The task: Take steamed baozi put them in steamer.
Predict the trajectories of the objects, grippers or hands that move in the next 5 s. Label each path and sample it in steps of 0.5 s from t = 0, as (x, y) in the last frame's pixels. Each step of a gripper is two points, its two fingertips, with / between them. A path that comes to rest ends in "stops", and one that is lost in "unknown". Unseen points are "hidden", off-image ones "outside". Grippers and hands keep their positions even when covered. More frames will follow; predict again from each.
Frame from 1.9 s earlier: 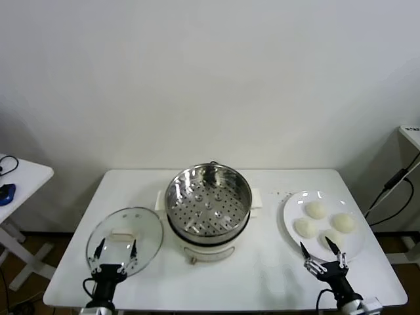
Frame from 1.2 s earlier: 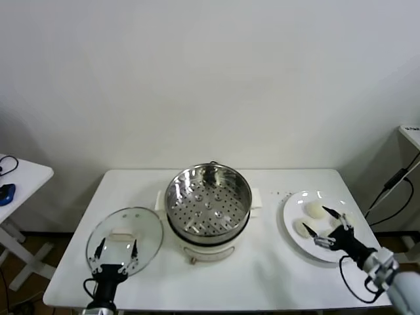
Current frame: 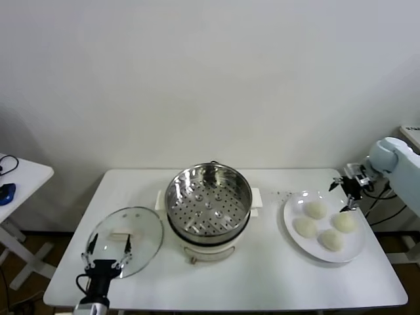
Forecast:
white baozi: (316, 209) (316, 209) (316, 209) (316, 209) (316, 208) (305, 187) (259, 160) (227, 170) (214, 184) (214, 187) (213, 190)
robot's right gripper: (327, 191)/(337, 213) (317, 197)/(326, 217) (314, 200)/(321, 220) (312, 202)/(318, 219) (312, 200)/(318, 216) (292, 175)/(301, 192) (244, 156)/(261, 170) (211, 172)/(231, 180) (203, 185)/(223, 189) (202, 191)/(223, 194) (203, 187)/(227, 190)

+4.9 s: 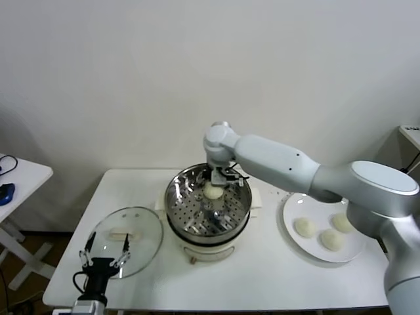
white baozi: (305, 227) (305, 227) (305, 227) (305, 227) (305, 227) (305, 227) (305, 227) (299, 213) (292, 195) (272, 170) (221, 165)
robot's left gripper: (94, 234)/(125, 235) (94, 232)/(126, 233) (97, 227)/(128, 229) (100, 227)/(131, 229) (99, 230)/(130, 231) (99, 231)/(129, 233) (98, 231)/(129, 233) (98, 232)/(129, 233) (98, 230)/(129, 231) (101, 227)/(132, 228) (104, 226)/(135, 228)
robot's right gripper: (202, 189)/(225, 191) (221, 174)/(246, 183) (277, 172)/(293, 192) (306, 195)/(316, 217) (306, 211)/(314, 233) (301, 215)/(308, 237) (299, 219)/(306, 239) (299, 218)/(306, 236) (295, 199)/(301, 218) (266, 159)/(270, 179) (213, 158)/(216, 177)

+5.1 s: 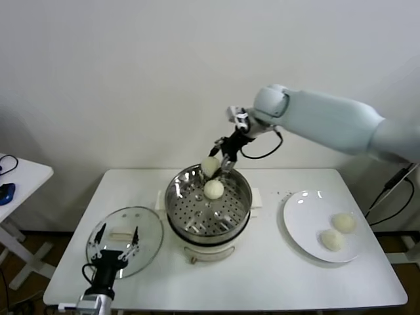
white baozi: (211, 166) (191, 191) (190, 202) (190, 205) stops
robot's right gripper: (204, 163)/(208, 182) (187, 187)/(191, 206) (187, 196)/(192, 215) (186, 197)/(192, 219) (197, 188)/(205, 210) (251, 177)/(263, 200) (308, 197)/(322, 221) (324, 219)/(337, 243) (324, 228)/(336, 251) (324, 230)/(337, 253) (325, 231)/(335, 250)

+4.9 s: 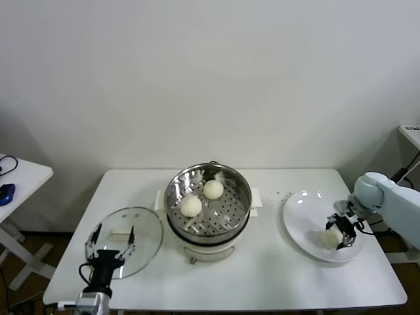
white baozi: (332, 238) (324, 227) (287, 184) (242, 180) (218, 209) (211, 223) stops
robot's left gripper: (100, 226)/(130, 228) (100, 225)/(130, 227) (101, 225)/(132, 227) (102, 227)/(133, 229) (102, 228)/(132, 230) (102, 228)/(132, 230) (102, 228)/(132, 230) (102, 227)/(133, 229) (104, 223)/(135, 225) stops
robot's right gripper: (325, 232)/(336, 250) (315, 219)/(325, 237) (276, 178)/(292, 193) (230, 179)/(250, 187) (203, 211)/(224, 214) (200, 226)/(222, 227) (197, 229)/(223, 229) (196, 217)/(223, 218) (234, 182)/(257, 197) (303, 180)/(317, 202) (336, 202)/(349, 224)

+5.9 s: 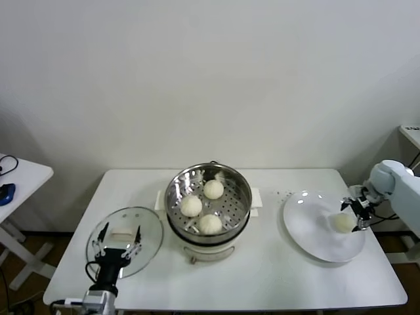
white baozi: (344, 222) (342, 218) (340, 214) (321, 198) (278, 162) (244, 173) (230, 192) (229, 201) (229, 203) stops
robot's left gripper: (106, 225)/(137, 227) (104, 225)/(135, 227) (104, 225)/(135, 228) (106, 224)/(136, 227) (110, 222)/(140, 225) (113, 219)/(143, 222) stops
robot's right gripper: (341, 211)/(351, 233) (339, 213)/(349, 234) (340, 213)/(348, 231) (323, 190)/(327, 208) (277, 156)/(280, 174) (240, 166)/(244, 183) (227, 188)/(232, 206) (227, 199)/(232, 216) (230, 197)/(235, 215) (228, 193)/(234, 214) (225, 178)/(230, 200)

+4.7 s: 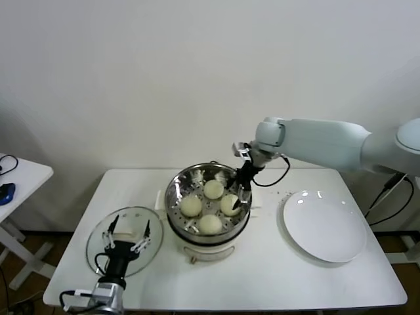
robot's left gripper: (117, 217)/(146, 222) (115, 218)/(144, 222) (114, 216)/(144, 220) (111, 215)/(140, 219) (106, 213)/(136, 215) (96, 216)/(126, 218) (83, 220)/(111, 228) (104, 225)/(115, 240) (115, 223)/(121, 239) (115, 216)/(120, 232) (118, 211)/(122, 227)
robot's right gripper: (227, 190)/(232, 211) (227, 168)/(231, 191) (247, 152)/(242, 176) (267, 142)/(250, 161) (303, 157)/(278, 169) (317, 185)/(291, 194) (319, 194)/(294, 201) (321, 194)/(295, 200) (323, 194)/(297, 200) (322, 196)/(297, 203) (322, 199)/(296, 206)

